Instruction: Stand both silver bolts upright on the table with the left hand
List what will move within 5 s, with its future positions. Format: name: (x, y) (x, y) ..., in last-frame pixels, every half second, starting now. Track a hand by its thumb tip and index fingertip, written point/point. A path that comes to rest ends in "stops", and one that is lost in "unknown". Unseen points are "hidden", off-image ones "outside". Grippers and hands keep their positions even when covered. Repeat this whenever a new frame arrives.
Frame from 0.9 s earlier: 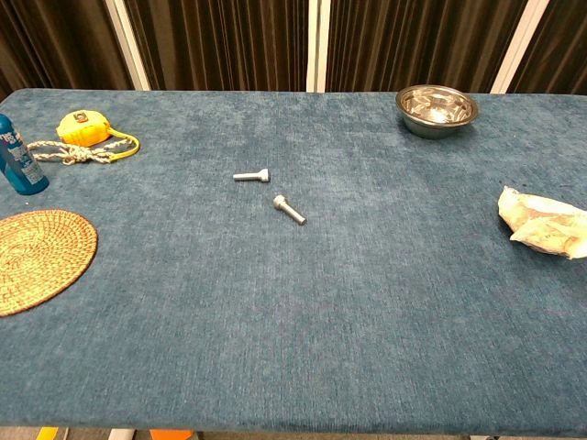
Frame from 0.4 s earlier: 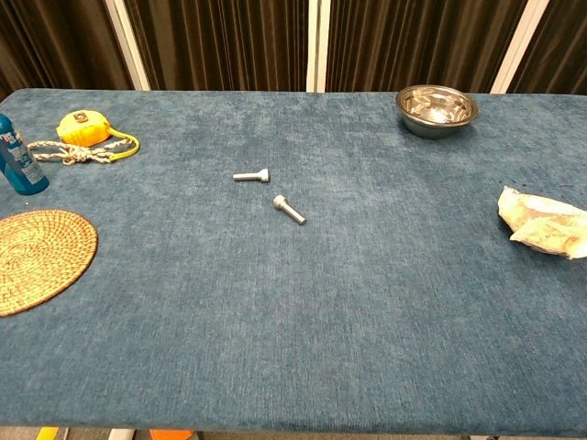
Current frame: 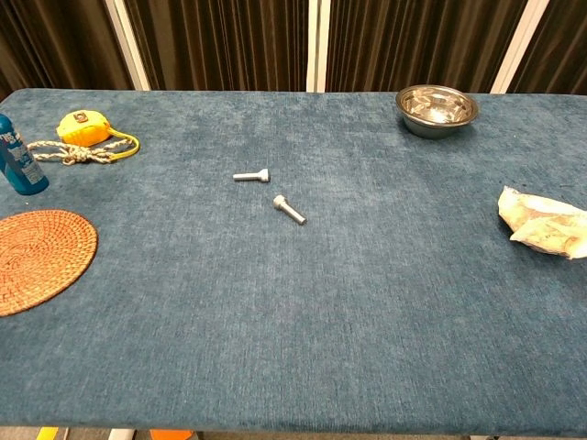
silver bolt: (252, 176) (252, 176) (252, 176) (252, 176) (252, 176) (252, 174) (246, 157) (225, 141) (211, 139) (210, 147) (210, 147)
robot hand: outside (148, 86)/(179, 59) (233, 133)/(245, 124) (236, 170)/(241, 160) (238, 184)/(239, 172) (238, 178)/(240, 168) (230, 155)/(235, 146) (212, 136)/(218, 128) (201, 133)/(208, 124) (203, 142)/(211, 133) (215, 139)/(242, 118)

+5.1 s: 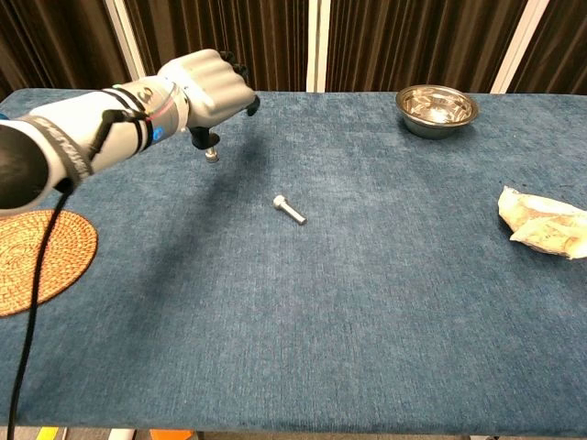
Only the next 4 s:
robot hand: (217, 138)/(249, 114) (293, 189)/(316, 170) (299, 218)/(315, 203) (297, 222)/(305, 212) (302, 219)/(306, 209) (300, 209)/(304, 199) (287, 199)/(294, 193) (284, 192)/(310, 161) (101, 82)/(117, 27)

